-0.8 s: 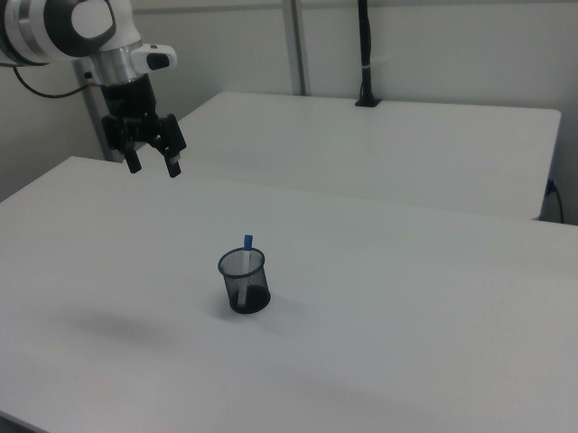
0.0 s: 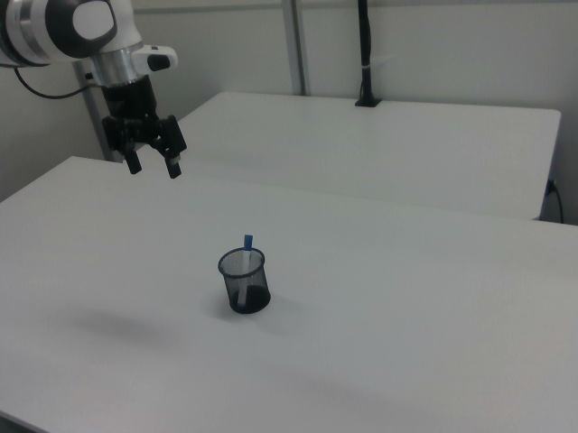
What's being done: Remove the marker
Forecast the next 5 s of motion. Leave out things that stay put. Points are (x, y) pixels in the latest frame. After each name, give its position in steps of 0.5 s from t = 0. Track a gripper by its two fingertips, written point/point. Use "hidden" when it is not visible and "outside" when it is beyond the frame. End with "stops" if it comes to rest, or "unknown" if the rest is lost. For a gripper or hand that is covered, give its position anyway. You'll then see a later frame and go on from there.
white marker with blue cap: (245, 271) (245, 271) (245, 271) (245, 271) (245, 271) (245, 271) (245, 271) (247, 263) (249, 253) (228, 233) (200, 230)
gripper: (176, 176)/(140, 173) (176, 176)/(140, 173) (178, 175)/(142, 171) (179, 178)/(143, 174) (200, 182)/(164, 179) (246, 208)/(211, 203) (264, 235)/(240, 232) (262, 246)/(250, 246) (260, 238)/(252, 238) (245, 191)/(237, 191) (204, 199)/(196, 199)

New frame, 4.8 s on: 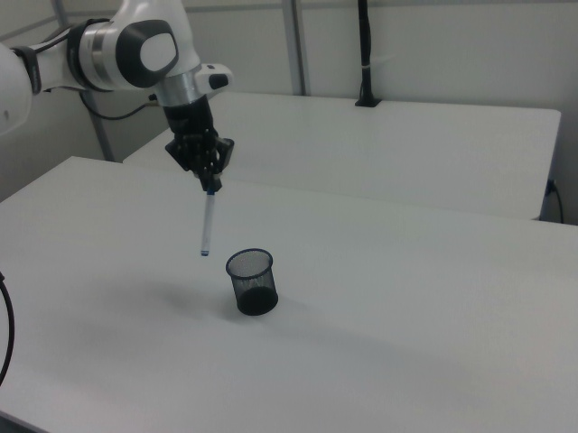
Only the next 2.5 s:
white marker with blue cap: (209, 217) (189, 245) (170, 273) (171, 284) (177, 289) (181, 292)
gripper: (220, 189)/(212, 189) (188, 223)/(180, 223) (176, 251)/(169, 251) (188, 258)/(168, 256) (192, 206)/(155, 204) (180, 164)/(142, 161)

